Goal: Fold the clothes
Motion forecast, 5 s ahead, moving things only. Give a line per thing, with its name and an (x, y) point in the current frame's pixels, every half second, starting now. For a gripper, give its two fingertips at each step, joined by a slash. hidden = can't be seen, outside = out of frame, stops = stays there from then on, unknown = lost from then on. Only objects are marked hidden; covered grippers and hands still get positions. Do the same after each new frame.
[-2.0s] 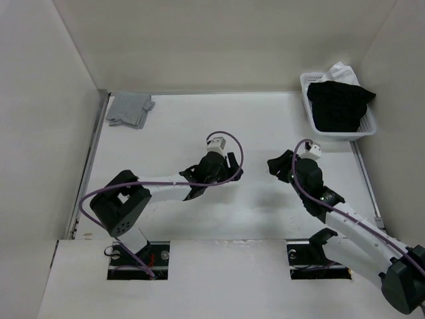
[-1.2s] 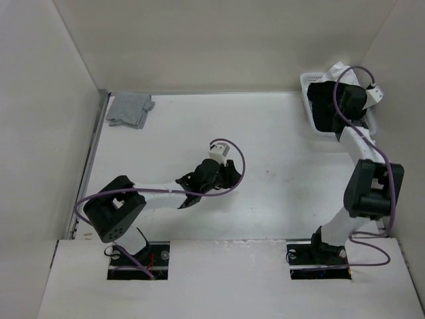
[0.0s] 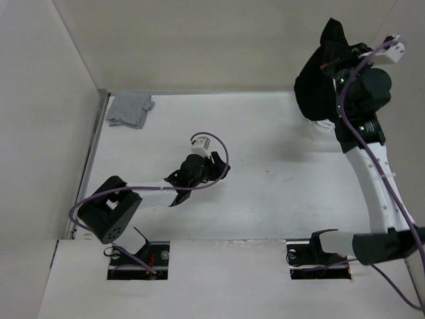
black tank top: (321, 76) (297, 104) (273, 132) (249, 159) (247, 161) (247, 161) (247, 161) (246, 158) (245, 158) (259, 157) (300, 166)
robot's left gripper: (219, 166)/(229, 166) (174, 149)/(182, 144) (194, 173)/(202, 172) (240, 199)/(246, 203) (224, 216)/(231, 219) (221, 221)/(232, 221) (226, 216)/(231, 216) (221, 192)/(223, 192) (213, 190)/(215, 189) (211, 177)/(212, 177) (229, 170)/(230, 170)
robot's right gripper: (331, 39)/(331, 39) (277, 76)/(277, 76) (247, 121)/(251, 123) (272, 164)/(277, 167) (277, 167)/(281, 169) (277, 166)/(281, 169) (268, 170)/(270, 172) (271, 157)/(272, 157) (266, 167)/(272, 169) (273, 147)/(273, 147) (322, 106)/(322, 106)

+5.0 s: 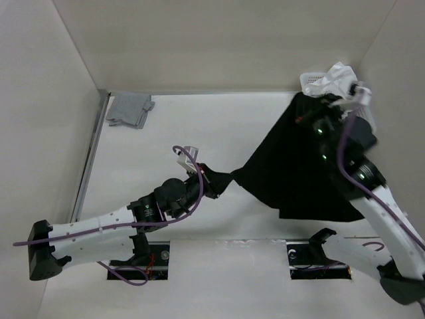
black tank top: (300, 166) (274, 163) (248, 160) (222, 157) (220, 157) (220, 157) (220, 157) (219, 158) (217, 159) (217, 159) (222, 152)
robot's left gripper: (231, 174)/(233, 174) (195, 172)/(197, 171) (164, 181)/(168, 177) (195, 197)/(200, 198) (194, 192)/(202, 193) (195, 192)/(201, 193) (194, 194)/(198, 195) (189, 188)/(191, 188) (169, 167)/(171, 167) (170, 173)/(172, 172) (172, 168)/(174, 167)
robot's right gripper: (296, 93)/(296, 93) (206, 98)/(212, 98) (241, 152)/(241, 152) (250, 162)/(251, 162) (254, 164)/(256, 164) (253, 164)/(255, 164) (253, 164)/(255, 164) (260, 168)/(266, 170) (261, 180)/(266, 181) (260, 182)/(263, 182) (261, 177)/(261, 177)

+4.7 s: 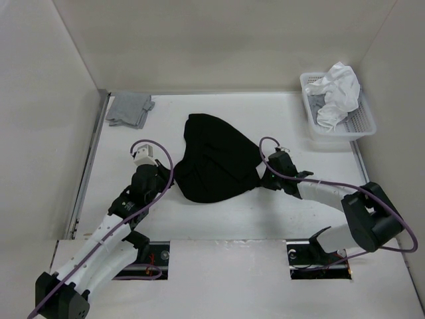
black tank top: (216, 159) (227, 146) (229, 138) (218, 118) (215, 84) (219, 106) (217, 125) (214, 143) (214, 128) stops
robot's left gripper: (171, 172)/(173, 171) (169, 147)/(171, 146) (103, 89)/(104, 88) (145, 64)/(147, 63) (113, 18)/(114, 16) (156, 136)/(157, 135) (156, 183)/(158, 182) (154, 153)/(155, 152) (159, 93)/(161, 91) (158, 127)/(162, 122) (161, 156)/(165, 150)
robot's right gripper: (260, 183)/(260, 183) (265, 153)/(265, 153) (366, 80)/(366, 80) (281, 42)/(281, 42) outside (277, 145)/(277, 145) (261, 209)/(261, 209) (273, 156)/(273, 156) (264, 86)/(264, 86) (264, 116)/(264, 116) (263, 145)/(268, 147)

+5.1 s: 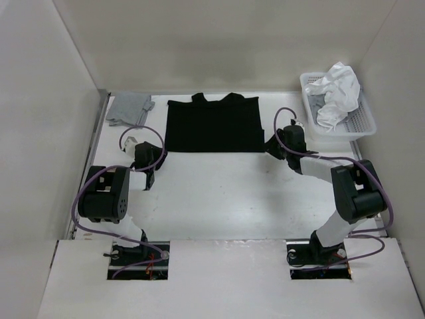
black tank top: (214, 125) (214, 125) (214, 125) (214, 125) (214, 125) (214, 125) (214, 129) (214, 146) (214, 163) (215, 165) (215, 157)
robot's left gripper: (161, 156)/(165, 150) (166, 151)/(167, 149) (166, 151)/(166, 149) (166, 151)/(166, 149) (166, 151)/(166, 149) (166, 151)/(166, 149) (166, 151)/(166, 149) (153, 122)/(153, 121) (137, 117)/(137, 116) (163, 131)/(164, 129) (159, 136)/(159, 135)
robot's right gripper: (263, 145)/(268, 148) (264, 149)/(269, 153) (264, 148)/(267, 150) (264, 147)/(264, 147) (264, 147)/(267, 150) (262, 150)/(264, 152) (263, 150)/(263, 150) (281, 128)/(281, 128) (298, 124)/(298, 124) (262, 122)/(262, 122) (269, 134)/(269, 134)

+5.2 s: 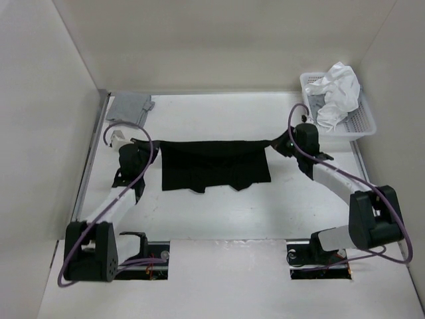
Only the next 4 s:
black tank top: (215, 164) (216, 168) (217, 172) (217, 172) (227, 171) (238, 170) (228, 172) (218, 172) (218, 172)
robot's left gripper: (157, 142)/(158, 140) (156, 168)/(157, 167) (155, 189)/(158, 186) (176, 185)/(179, 183) (195, 173)/(198, 171) (201, 170)/(206, 168) (180, 162)/(185, 159) (176, 167)/(182, 163) (175, 170)/(184, 166)
robot's right gripper: (270, 142)/(270, 142) (276, 171)/(276, 171) (275, 177)/(278, 180) (265, 170)/(269, 173) (269, 164)/(269, 164) (264, 146)/(264, 146) (206, 162)/(207, 162) (217, 165)/(217, 165) (270, 156)/(279, 160)

